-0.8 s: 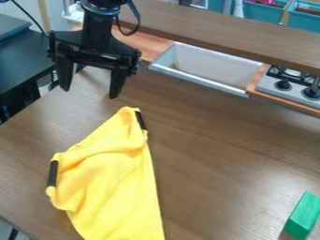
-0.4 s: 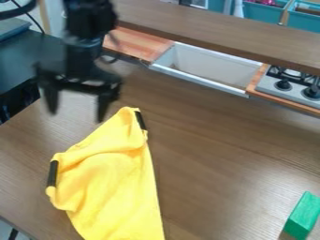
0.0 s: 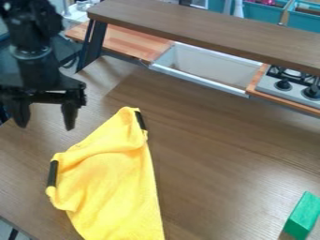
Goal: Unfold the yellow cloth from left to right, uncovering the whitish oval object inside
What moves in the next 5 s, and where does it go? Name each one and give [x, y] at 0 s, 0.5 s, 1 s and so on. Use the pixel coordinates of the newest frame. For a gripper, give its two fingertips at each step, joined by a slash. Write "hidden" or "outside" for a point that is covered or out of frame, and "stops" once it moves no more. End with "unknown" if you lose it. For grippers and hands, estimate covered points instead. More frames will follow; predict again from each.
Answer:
black robot gripper: [22, 127]/[70, 130] [18, 161]/[62, 161] [17, 176]/[58, 172] [16, 187]/[57, 180] [28, 188]/[53, 185] [40, 187]/[51, 185] [36, 187]/[59, 181] [29, 188]/[68, 178] [35, 191]/[70, 185] [50, 193]/[64, 190] [66, 178]/[73, 176]

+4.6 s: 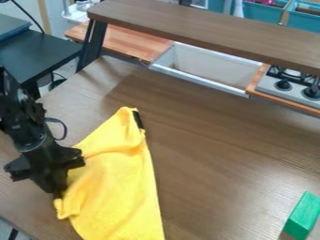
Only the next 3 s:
yellow cloth: [112, 182] [114, 181] [115, 180] [116, 179] [125, 176] [146, 170] [158, 167]
black robot gripper: [54, 193]/[62, 191] [69, 174]/[76, 172] [84, 155]/[90, 153] [114, 139]/[120, 138] [150, 125]/[156, 124] [179, 111]/[184, 109] [196, 102]/[202, 101]

